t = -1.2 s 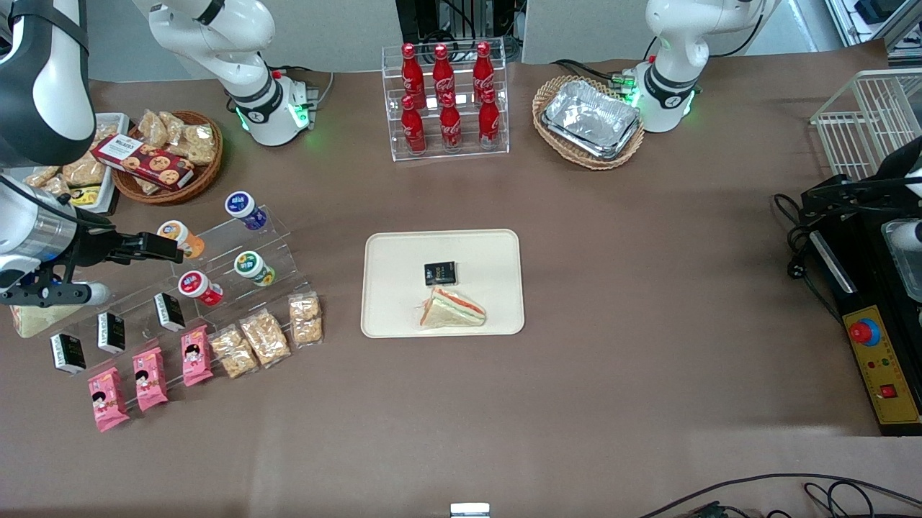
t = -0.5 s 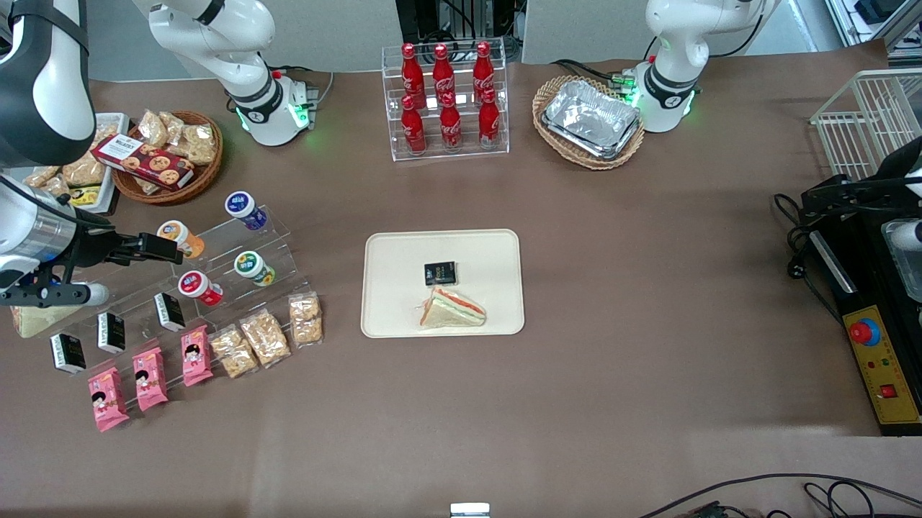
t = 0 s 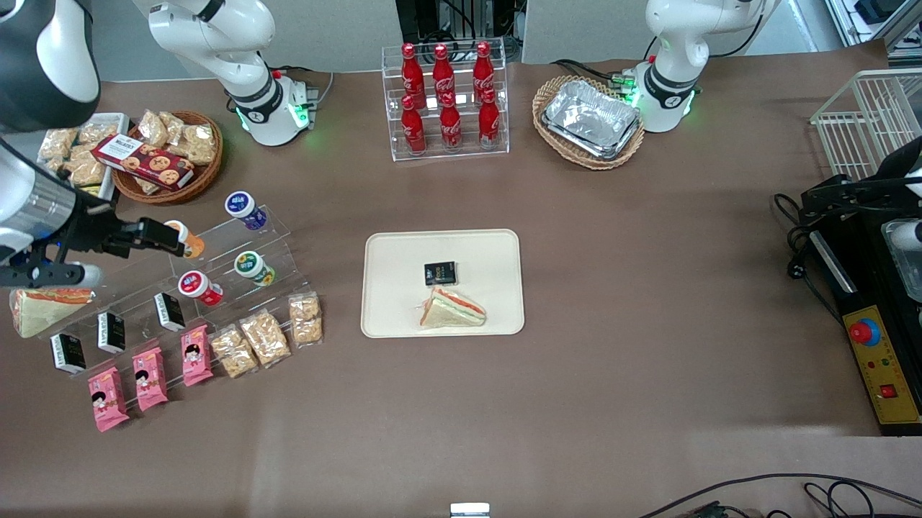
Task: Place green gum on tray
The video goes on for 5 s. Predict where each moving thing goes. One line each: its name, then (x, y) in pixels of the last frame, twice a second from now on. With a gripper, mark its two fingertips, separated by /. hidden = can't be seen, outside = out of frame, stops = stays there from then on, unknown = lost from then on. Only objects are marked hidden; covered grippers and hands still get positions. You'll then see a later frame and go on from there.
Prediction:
green gum bottle: (255, 268) (255, 268) (255, 268) (255, 268) (255, 268) (256, 268) (258, 269) (253, 266) (256, 248) (260, 230) (310, 234)
gripper: (133, 253)/(183, 251) (161, 238)/(208, 236) (191, 244)/(233, 243) (212, 260)/(252, 259) (225, 269)/(264, 268) (234, 267)/(271, 265) (245, 268)/(269, 265) (233, 266)/(257, 263) (190, 242)/(219, 237) (208, 223)/(237, 221) (293, 227)/(320, 225)

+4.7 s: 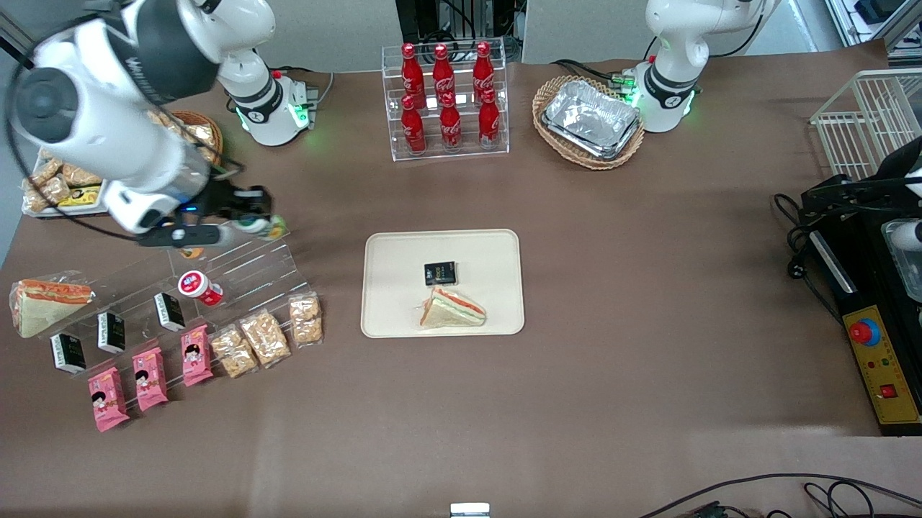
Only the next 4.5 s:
green gum bottle: (261, 224) (332, 238) (375, 240) (397, 250) stops
gripper: (240, 218)/(270, 216) (316, 230)/(343, 230) (363, 233)/(387, 233) (382, 244)/(405, 243) (383, 248)/(406, 247) (376, 247)/(411, 248) (359, 259)/(395, 261) (292, 265)/(334, 264) (217, 259)/(262, 255) (141, 242)/(190, 236)

